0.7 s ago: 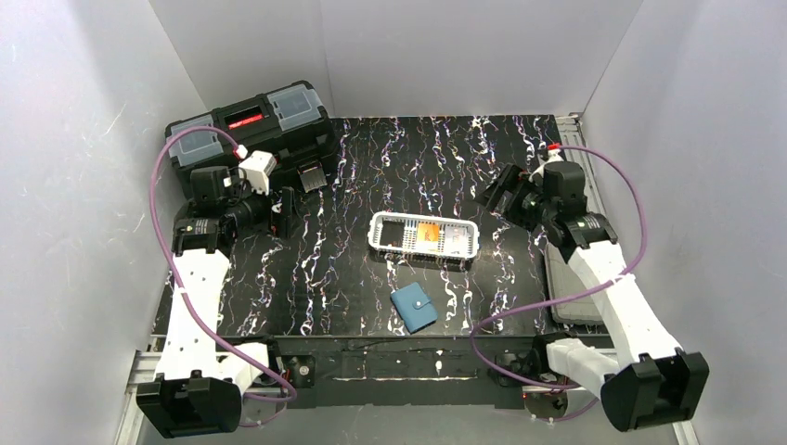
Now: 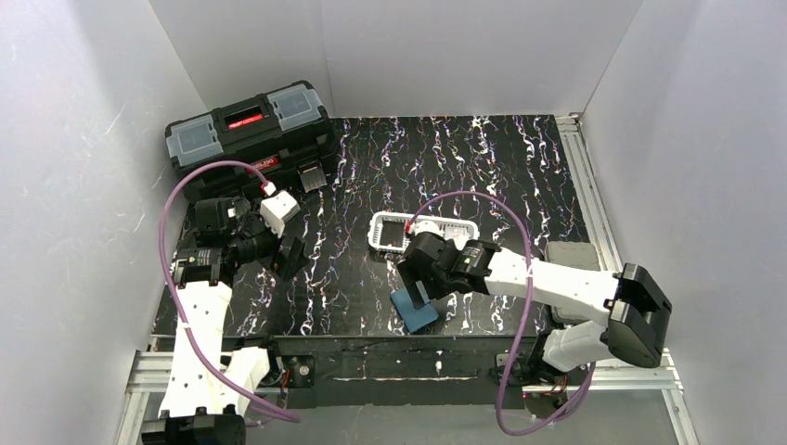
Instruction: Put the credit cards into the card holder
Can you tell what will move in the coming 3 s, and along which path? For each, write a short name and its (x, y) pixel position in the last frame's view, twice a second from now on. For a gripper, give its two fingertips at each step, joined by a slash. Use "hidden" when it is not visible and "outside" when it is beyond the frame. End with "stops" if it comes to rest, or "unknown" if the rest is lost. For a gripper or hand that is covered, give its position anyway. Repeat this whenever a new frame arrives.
blue card holder: (413, 307) (409, 308) (405, 309) (401, 310) (400, 309) stops
left gripper: (300, 267)/(287, 279) (300, 267)/(287, 279) (301, 267)/(287, 280) (303, 267)/(287, 280) (313, 272)/(294, 286) (319, 281)/(296, 295) (323, 286)/(298, 300)
right gripper: (416, 306)/(427, 301) (407, 297)/(418, 294) (398, 287)/(409, 288) (390, 279)/(401, 281) (391, 282)/(403, 285) (392, 295)/(405, 300) (393, 302)/(406, 309)

